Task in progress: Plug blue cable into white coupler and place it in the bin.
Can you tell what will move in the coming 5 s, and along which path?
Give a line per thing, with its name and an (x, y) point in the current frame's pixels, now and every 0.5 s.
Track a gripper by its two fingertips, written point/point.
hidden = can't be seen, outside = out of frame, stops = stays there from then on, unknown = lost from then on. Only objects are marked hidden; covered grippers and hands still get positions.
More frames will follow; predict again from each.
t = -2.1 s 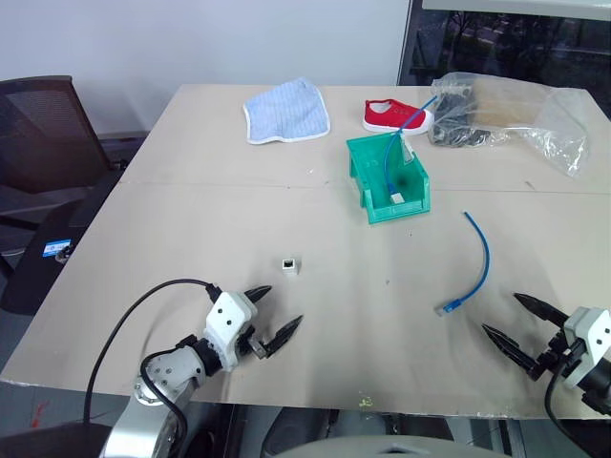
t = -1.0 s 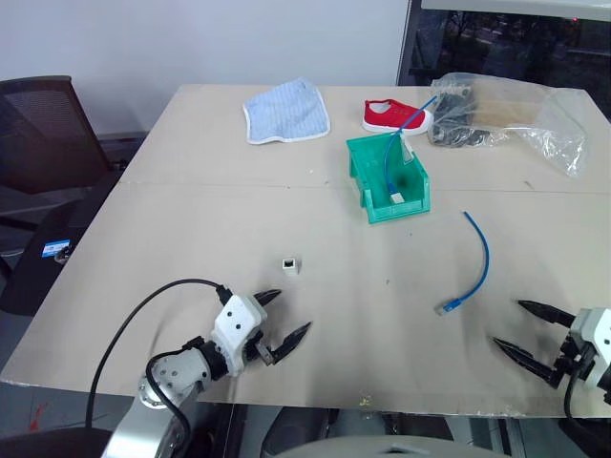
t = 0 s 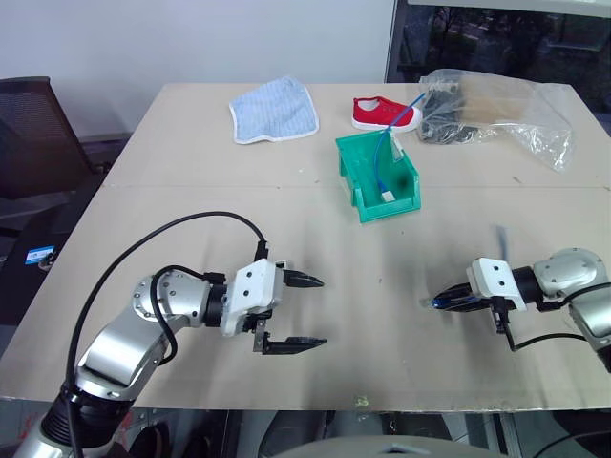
blue network cable: (485, 283) (448, 264) (419, 252) (417, 251) (465, 249) (495, 247) (493, 246) (492, 249) (495, 260) (418, 252) (418, 253)
left gripper: (325, 284)/(327, 341) (314, 261)/(319, 311) (335, 243)/(337, 286) (357, 245)/(355, 278) (360, 254)/(359, 268) (354, 251)/(351, 268) (345, 241)/(337, 279) (328, 242)/(324, 291) (316, 244)/(321, 295) (306, 235)/(310, 281) (354, 242)/(352, 283)
right gripper: (432, 300)/(433, 307) (394, 266)/(395, 282) (417, 250)/(405, 282) (453, 260)/(433, 301) (456, 262)/(436, 304) (459, 259)/(447, 302) (464, 256)/(464, 300) (456, 264)/(462, 298) (446, 273)/(447, 279) (373, 250)/(372, 267) (439, 246)/(417, 280)

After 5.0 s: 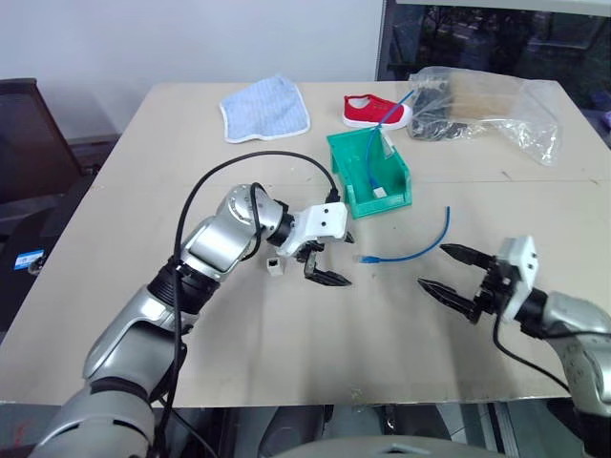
blue network cable: (418, 253) (414, 252) (414, 253) (436, 240) (461, 219) (476, 206) (477, 209) (468, 208) (462, 204) (456, 200) (426, 194)
white coupler: (275, 266) (272, 267) (272, 267) (272, 267) (272, 267) (272, 267) (274, 267) (282, 264) (302, 257) (321, 250) (360, 264)
left gripper: (354, 242)/(352, 283) (361, 246)/(360, 279) (364, 259)/(365, 266) (383, 251)/(383, 257) (405, 239)/(406, 244) (394, 216)/(403, 236) (297, 189)/(328, 216) (249, 257)/(290, 270) (286, 250)/(315, 261) (324, 242)/(339, 251) (374, 262)/(377, 273)
right gripper: (439, 246)/(417, 280) (455, 266)/(431, 301) (456, 267)/(431, 305) (443, 253)/(425, 277) (429, 230)/(419, 242) (420, 216)/(415, 221) (427, 220)/(423, 225) (420, 222)/(416, 227) (412, 226)/(407, 232) (403, 229)/(399, 237) (379, 238)/(376, 247)

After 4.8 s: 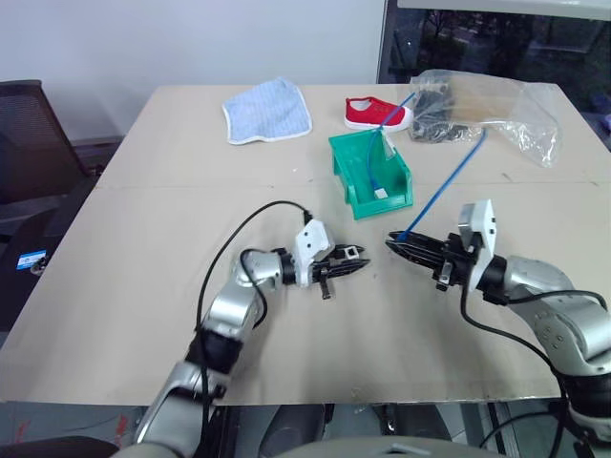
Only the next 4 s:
blue network cable: (438, 193) (409, 197) (405, 208) (404, 214) (401, 213) (398, 212) (395, 182) (390, 145) (385, 109)
white coupler: (351, 255) (372, 278) (371, 277) (373, 278) (375, 277) (377, 276) (374, 248) (369, 215) (364, 181)
left gripper: (365, 249)/(370, 260) (389, 281)/(388, 293) (388, 281)/(388, 293) (389, 281)/(389, 293) (390, 281)/(390, 291) (391, 280)/(391, 290) (364, 251)/(376, 264) (329, 215)/(353, 232) (294, 180)/(331, 199)
right gripper: (389, 234)/(385, 242) (366, 244)/(363, 254) (368, 258)/(367, 268) (369, 262)/(368, 272) (371, 261)/(369, 271) (372, 260)/(370, 270) (370, 230)/(367, 239) (365, 194)/(362, 202) (361, 157)/(357, 165)

